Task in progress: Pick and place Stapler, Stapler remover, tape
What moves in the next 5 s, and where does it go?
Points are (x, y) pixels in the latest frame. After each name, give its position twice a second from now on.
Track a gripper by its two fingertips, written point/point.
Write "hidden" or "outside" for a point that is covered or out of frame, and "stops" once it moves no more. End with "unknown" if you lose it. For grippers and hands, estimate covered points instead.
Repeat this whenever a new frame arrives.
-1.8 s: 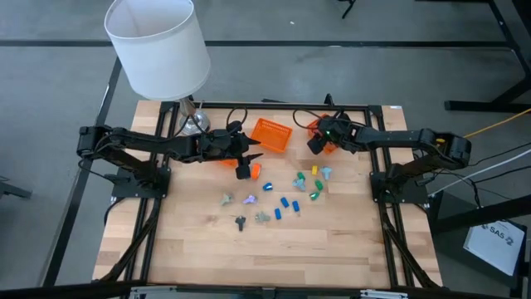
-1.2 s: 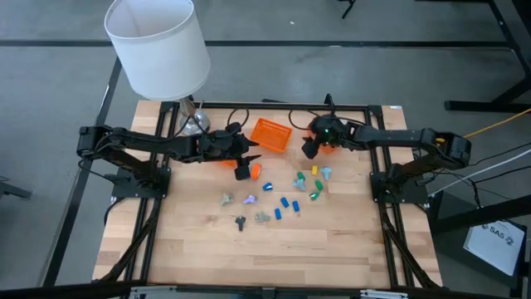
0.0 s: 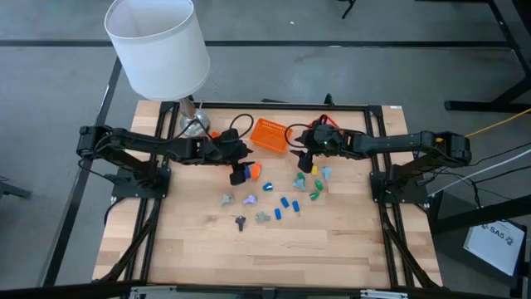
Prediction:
robot's left gripper: (252, 152)/(254, 162) (252, 152)/(254, 162) (250, 155)/(252, 164) (245, 164)/(246, 173) (245, 169)/(243, 178) (243, 170)/(239, 179) (247, 168)/(241, 175) (250, 169)/(242, 175) (245, 172)/(241, 180) (240, 172)/(238, 181) (239, 176)/(238, 178)
robot's right gripper: (291, 151)/(295, 140) (290, 155)/(293, 144) (291, 153)/(291, 150) (288, 155)/(288, 154) (288, 158)/(289, 150) stops

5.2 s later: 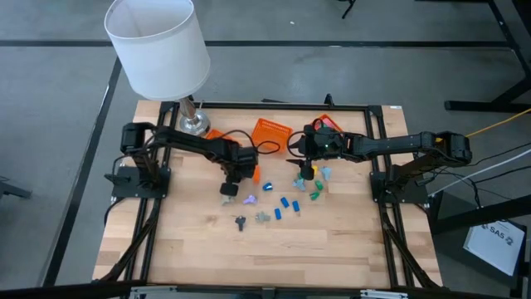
dark blue tape roll: hidden (250, 172) (265, 174) (271, 173) (271, 173) (271, 174) (271, 175) (279, 170) (297, 155) (324, 137) (339, 134)
robot's left gripper: (240, 178)/(239, 180) (248, 178)/(247, 180) (265, 181)/(264, 183) (270, 179)/(268, 181) (270, 179)/(269, 180) (267, 181)/(265, 183) (267, 180)/(266, 182) (268, 167)/(265, 174) (259, 156)/(259, 164) (259, 153)/(257, 161) (258, 149)/(257, 157)
robot's right gripper: (287, 160)/(288, 148) (287, 161)/(287, 148) (283, 171)/(279, 157) (281, 175)/(277, 161) (276, 176)/(272, 162) (272, 179)/(267, 168) (271, 177)/(268, 171) (278, 180)/(275, 174) (299, 156)/(299, 150) (325, 141)/(329, 136) (340, 134)/(345, 131)

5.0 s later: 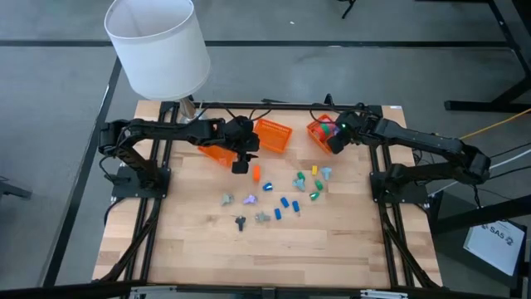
robot's left gripper: (258, 149)/(257, 157) (258, 151)/(258, 158) (257, 152)/(257, 159) (258, 155)/(258, 162) (256, 156)/(256, 163) (250, 168)/(249, 175) (251, 172)/(250, 178) stops
robot's right gripper: (340, 134)/(345, 131) (338, 134)/(343, 131) (338, 136)/(345, 132) (336, 136)/(345, 130) (330, 128)/(339, 122) (321, 131)/(328, 124) (318, 134)/(326, 127) stops

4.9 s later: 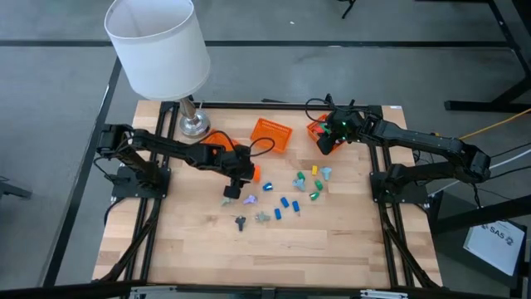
robot's left gripper: (252, 173)/(250, 182) (252, 173)/(250, 182) (252, 172)/(250, 181) (251, 174)/(250, 183) (251, 167)/(250, 176) (255, 163)/(253, 172) (266, 166)/(264, 174) (266, 171)/(265, 173) (267, 156)/(267, 156) (268, 155)/(268, 155) (268, 166)/(268, 172)
robot's right gripper: (318, 134)/(325, 127) (318, 134)/(325, 127) (318, 134)/(325, 127) (318, 134)/(325, 127) (318, 134)/(325, 127) (318, 134)/(325, 127) (318, 134)/(325, 127) (318, 134)/(325, 127) (314, 133)/(320, 126) (308, 135)/(314, 127) (308, 136)/(314, 128)

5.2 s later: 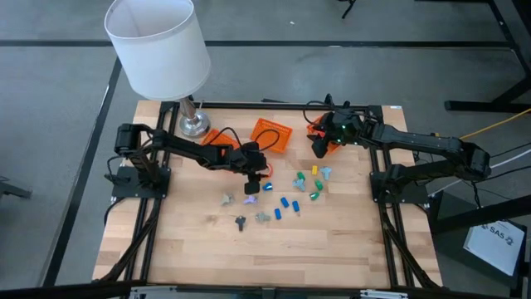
orange tape roll: (265, 170) (265, 170) (265, 170) (265, 170) (258, 171) hidden hidden hidden (268, 155) stops
robot's left gripper: (268, 168)/(268, 176) (265, 172)/(265, 181) (265, 172)/(265, 181) (264, 173)/(265, 181) (255, 177)/(256, 184) (255, 177)/(255, 185) (255, 176)/(254, 184) (257, 174)/(257, 176) (270, 161)/(270, 163) stops
robot's right gripper: (308, 136)/(314, 128) (305, 143)/(310, 135) (303, 146)/(309, 138) (303, 146)/(309, 137) (302, 145)/(308, 136) (302, 145)/(307, 136) (303, 145)/(308, 136) (301, 143)/(306, 135) (283, 149)/(286, 138) (271, 153)/(273, 141) (267, 156)/(268, 144)

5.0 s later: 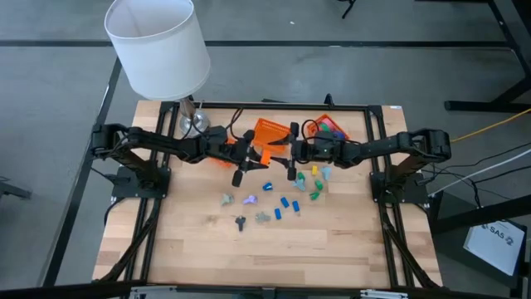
orange tape roll: (265, 157) (268, 155) (271, 153) (298, 139) hidden hidden hidden hidden hidden (332, 141) (332, 141)
robot's left gripper: (270, 164)/(269, 166) (273, 163)/(273, 166) (273, 154)/(272, 160) (267, 138)/(269, 147) (265, 135)/(267, 144) (265, 136)/(266, 145) (265, 137)/(266, 146) (264, 137)/(266, 146) (254, 134)/(255, 143) (234, 130)/(236, 139) (231, 127)/(233, 136)
robot's right gripper: (267, 156)/(268, 144) (267, 153)/(267, 146) (270, 150)/(271, 147) (300, 133)/(301, 131) (332, 134)/(333, 133) (340, 132)/(342, 130) (338, 133)/(345, 128) (334, 139)/(341, 133) (334, 140)/(340, 133) (329, 151)/(335, 143) (328, 160)/(330, 152)

